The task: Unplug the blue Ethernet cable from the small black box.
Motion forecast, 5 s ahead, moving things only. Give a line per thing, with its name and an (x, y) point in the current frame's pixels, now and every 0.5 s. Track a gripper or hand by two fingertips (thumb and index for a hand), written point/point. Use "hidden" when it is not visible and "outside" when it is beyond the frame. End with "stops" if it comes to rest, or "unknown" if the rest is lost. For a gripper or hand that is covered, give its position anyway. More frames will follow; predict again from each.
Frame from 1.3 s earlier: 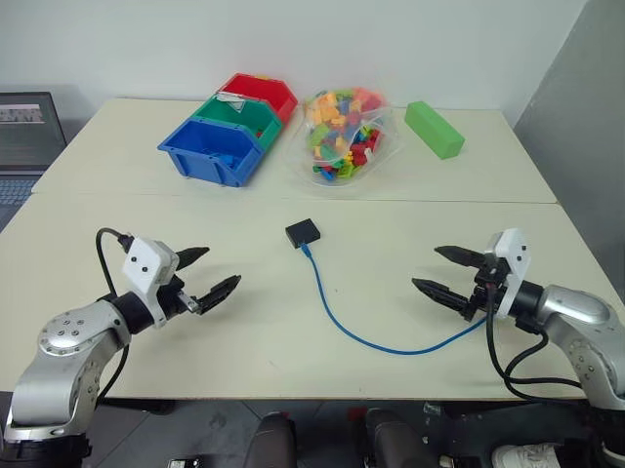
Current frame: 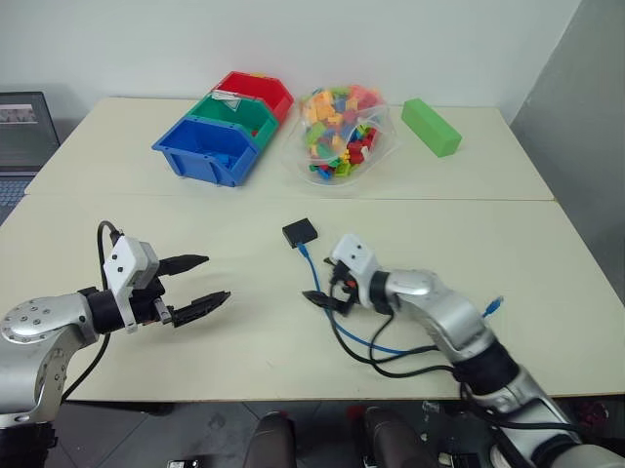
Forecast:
small black box: (302, 233) (301, 235) (299, 237) (293, 241) (269, 244) (264, 242) (269, 241) (275, 250) (279, 251) stops
blue Ethernet cable: (387, 348) (391, 349) (397, 350) (413, 337) (418, 317) (421, 310) (423, 310) (427, 316) (423, 320) stops
left gripper: (209, 258)/(230, 292) (207, 254)/(230, 286) (205, 249)/(230, 278) (225, 252)/(244, 271) (259, 252)/(269, 263) (270, 246)/(276, 252) (268, 242)/(272, 246) (273, 251)/(278, 256) (278, 251)/(282, 256) stops
right gripper: (323, 259)/(302, 292) (315, 256)/(300, 277) (319, 255)/(314, 261) (323, 252)/(321, 256) (310, 249)/(310, 254) (308, 246)/(309, 252) (311, 246)/(311, 252) (312, 247)/(307, 279) (314, 256)/(303, 280) (307, 254)/(299, 270) (304, 255)/(299, 263)

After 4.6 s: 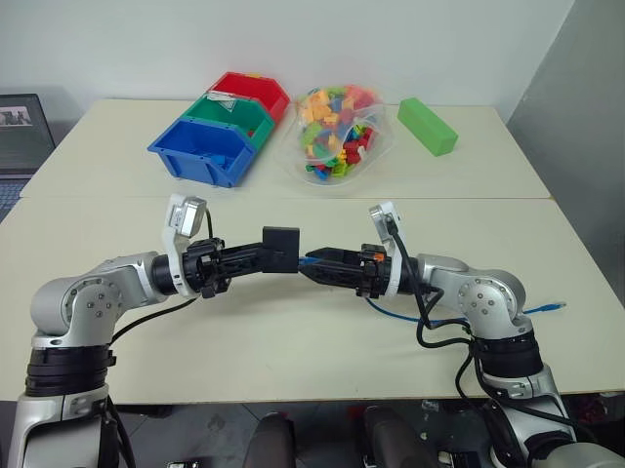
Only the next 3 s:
small black box: (280, 250) (281, 249) (283, 251) (268, 244) (258, 226) (237, 210) (213, 219)
blue Ethernet cable: (422, 321) (422, 319) (417, 327) (436, 335) (458, 327) (472, 321) (472, 321)
left gripper: (278, 250)/(284, 254) (279, 249)/(285, 254) (281, 251)/(287, 256) (266, 244)/(271, 249) (259, 227)/(264, 232) (240, 209)/(246, 215) (211, 212)/(220, 216)
right gripper: (306, 254)/(298, 268) (304, 255)/(300, 262) (308, 259)/(305, 266) (357, 238)/(356, 242) (397, 213)/(384, 223) (384, 206)/(365, 230) (335, 228)/(323, 261)
human hand: outside (617, 270)/(623, 279) (616, 281)/(622, 294) (609, 277)/(617, 290) (609, 273)/(616, 286) (610, 271)/(617, 286) (614, 277)/(622, 292)

